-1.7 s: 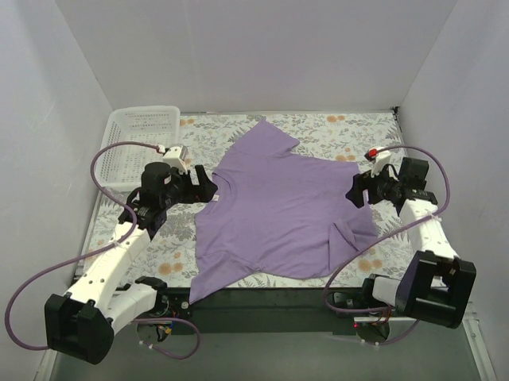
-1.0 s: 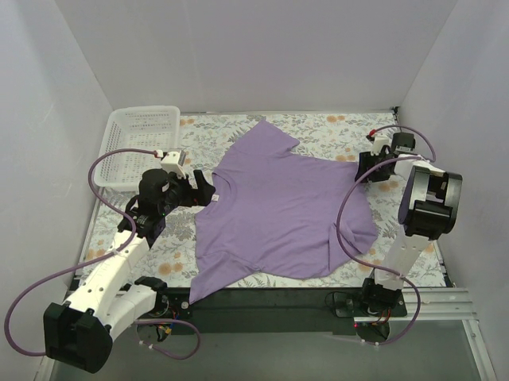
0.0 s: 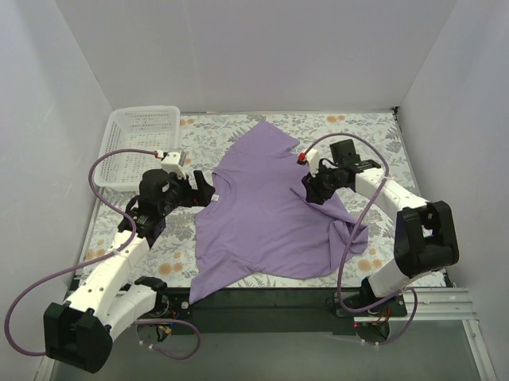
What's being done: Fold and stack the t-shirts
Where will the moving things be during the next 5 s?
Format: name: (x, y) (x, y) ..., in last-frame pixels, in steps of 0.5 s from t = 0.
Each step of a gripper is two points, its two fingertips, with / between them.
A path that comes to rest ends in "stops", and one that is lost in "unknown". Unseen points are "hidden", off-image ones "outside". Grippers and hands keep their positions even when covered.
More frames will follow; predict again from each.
purple t-shirt: (272, 216) (272, 216) (272, 216) (272, 216) (273, 215) (274, 215) (274, 215) (274, 215) (275, 218) (276, 226) (276, 226)
robot's left gripper: (191, 186)/(214, 188) (191, 187)/(215, 189) (192, 189)/(215, 190) (192, 189)/(215, 191) (194, 189)/(216, 191) (222, 159)/(239, 159) (227, 157)/(239, 156) (222, 162)/(233, 162) (225, 181)/(226, 181) (212, 217)/(222, 216) (205, 173)/(215, 169)
robot's right gripper: (307, 200)/(313, 192) (326, 178)/(334, 173) (325, 175)/(331, 172) (326, 174)/(326, 174) (334, 179)/(334, 179) (361, 181)/(361, 181) (361, 179)/(361, 179) stops

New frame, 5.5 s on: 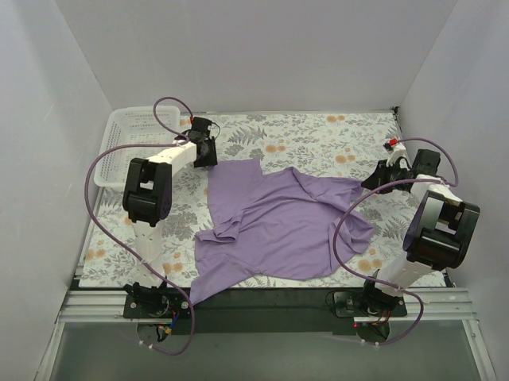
purple t-shirt: (276, 226) (276, 226) (275, 221) (274, 172) (269, 157) (272, 211) (276, 217) (279, 200) (280, 196) (275, 171) (259, 161)
robot's left gripper: (205, 166)/(213, 165) (211, 164)/(213, 163) (209, 156)/(211, 155) (166, 87)/(168, 87) outside (151, 74)/(154, 74) (211, 139)/(213, 139) (206, 96)/(207, 96) (208, 102)/(210, 102) (192, 97)/(193, 97) outside
robot's right gripper: (363, 183)/(363, 183) (362, 184)/(362, 184) (366, 188)/(366, 188) (428, 103)/(428, 103) outside (438, 114)/(438, 114) (370, 182)/(370, 182) (370, 151)/(370, 151) (371, 144)/(371, 144) (374, 150)/(374, 150) outside

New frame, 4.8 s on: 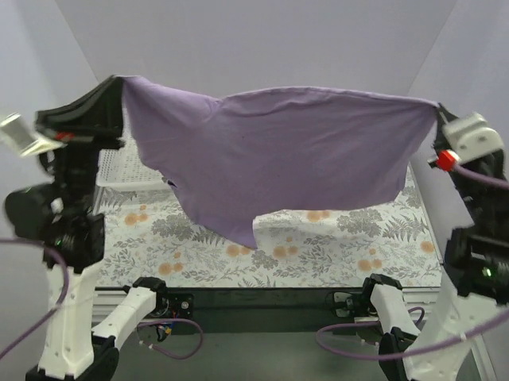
purple t-shirt: (270, 150) (268, 193) (276, 235) (266, 226) (264, 218) (261, 195) (270, 209) (269, 189) (271, 173) (278, 223) (281, 233)
robot's left gripper: (115, 72)/(118, 73) (54, 79)/(57, 81) (216, 124)/(217, 124) (221, 121)/(222, 120) (211, 110)/(213, 110) (189, 94)/(191, 93) (211, 121)/(212, 121) (198, 111)/(200, 110) (63, 88)/(66, 90) (137, 72)/(139, 72) (213, 133)/(214, 133)
robot's right gripper: (438, 101)/(438, 101) (503, 96)/(503, 96) (374, 180)/(374, 180) (375, 156)/(375, 156) (378, 156)/(378, 156) (392, 148)/(392, 148) (378, 151)/(378, 151) (371, 143)/(371, 143) (499, 92)/(499, 92) (442, 92)/(442, 92) (370, 165)/(370, 165)

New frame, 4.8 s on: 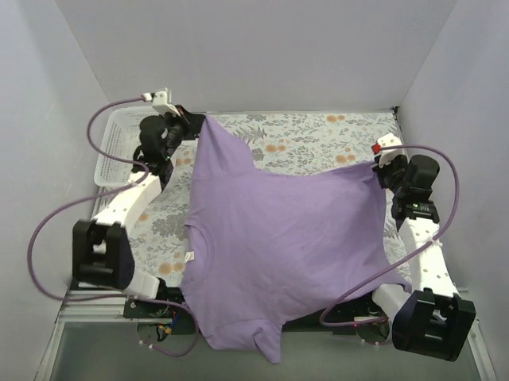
purple t-shirt: (279, 240) (285, 222) (286, 218) (286, 218) (286, 219) (287, 220) (287, 221) (287, 223) (287, 226) (287, 228) (287, 230)
robot's left gripper: (201, 115)/(203, 115) (216, 123)/(218, 122) (214, 115)/(216, 114) (213, 121)/(215, 121) (215, 125)/(217, 125) (212, 131)/(213, 131) (210, 137)/(211, 137) (209, 145)/(211, 145) (209, 153)/(211, 153) (208, 157)/(210, 157) (208, 161)/(209, 161)
robot's right gripper: (379, 162)/(379, 162) (367, 159)/(367, 159) (370, 143)/(370, 143) (370, 146)/(370, 146) (369, 149)/(369, 149) (375, 150)/(375, 150) (378, 152)/(378, 152) (379, 155)/(379, 155) (379, 155)/(379, 155) (380, 161)/(380, 161) (381, 166)/(381, 166)

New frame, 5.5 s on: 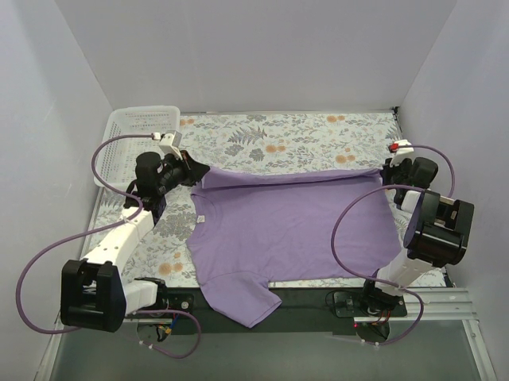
robot's left gripper: (208, 166)/(209, 167) (207, 175)/(208, 175) (210, 179)/(211, 179) (215, 187)/(216, 187) (203, 186)/(221, 188) (219, 200)/(234, 199) (218, 201)/(233, 201) (219, 202)/(234, 202) (220, 203)/(235, 203) stops
robot's right gripper: (383, 171)/(383, 171) (382, 179)/(387, 178) (375, 189)/(395, 181) (357, 202)/(373, 192) (352, 204)/(367, 196) stops

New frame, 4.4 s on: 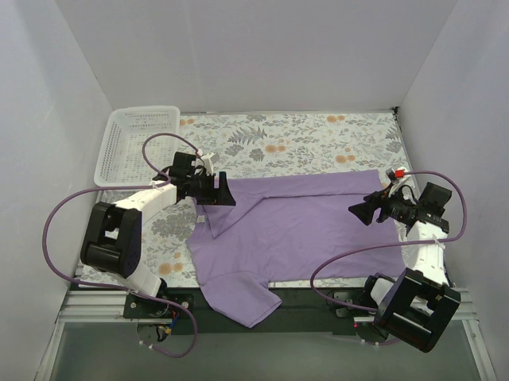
robot's left gripper: (221, 203)/(236, 203) (222, 206)/(237, 206) (222, 206)/(237, 206) (224, 208)/(238, 208) (230, 213)/(240, 213) (229, 210)/(240, 210) (230, 208)/(240, 209) (229, 211)/(239, 212) (231, 213)/(237, 213) (232, 213)/(237, 214) (239, 217)/(241, 217)

